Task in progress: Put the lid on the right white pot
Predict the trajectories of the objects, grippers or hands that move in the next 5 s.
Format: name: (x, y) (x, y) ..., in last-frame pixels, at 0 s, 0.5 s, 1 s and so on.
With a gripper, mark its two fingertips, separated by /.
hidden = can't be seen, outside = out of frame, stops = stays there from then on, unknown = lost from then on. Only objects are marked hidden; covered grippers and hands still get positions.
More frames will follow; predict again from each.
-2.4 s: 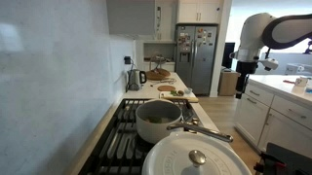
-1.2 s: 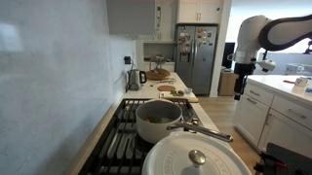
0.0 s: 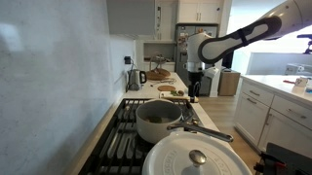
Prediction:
cream pot lid with metal handle: (158, 106) (158, 106) (158, 106) (158, 106) (158, 106) (158, 106) (159, 106) (162, 105) (164, 104) (165, 101) (164, 96)
gripper: (197, 97)/(192, 102) (184, 97)/(179, 102) (176, 98)/(171, 104) (169, 96)/(165, 102) (165, 98)/(161, 105) (161, 99)/(157, 106) (158, 101)/(157, 104) (158, 102)/(157, 103) (163, 103)/(162, 104) (163, 99)/(162, 101) (164, 93)/(163, 95)

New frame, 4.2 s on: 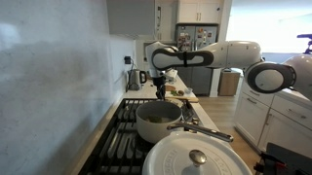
cream pot lid with metal handle: (165, 104) (165, 99) (164, 94) (164, 89) (167, 86) (170, 84) (167, 88) (165, 94) (163, 101) (162, 104) (161, 105)
gripper: (164, 102)/(163, 104) (163, 96)/(162, 98) (163, 91)/(162, 93) (162, 84)/(161, 86) (167, 79)/(166, 81) (167, 81)/(167, 82) (164, 85)/(163, 86) (161, 91)/(161, 93) (159, 99)/(159, 101) (158, 100)/(158, 101) (157, 101)/(157, 103)

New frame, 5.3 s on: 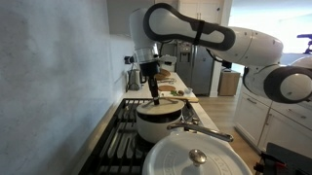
cream pot lid with metal handle: (160, 106) (155, 104) (155, 103) (156, 105) (157, 107) (158, 108) (162, 110) (165, 112) (161, 112) (158, 112) (158, 112)
gripper: (156, 102)/(156, 104) (151, 100)/(152, 102) (151, 98)/(151, 100) (152, 101)/(153, 103) (153, 103)/(154, 105) (154, 103)/(155, 105) (159, 106)/(161, 108) (162, 108)/(164, 110) (156, 108)/(158, 109) stops

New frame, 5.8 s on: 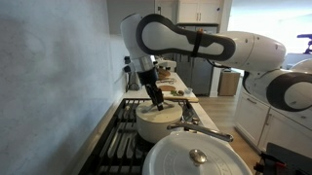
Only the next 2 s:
gripper: (155, 105)/(160, 110) (155, 100)/(163, 108) (157, 90)/(162, 97) (165, 76)/(167, 79) (177, 64)/(177, 65)

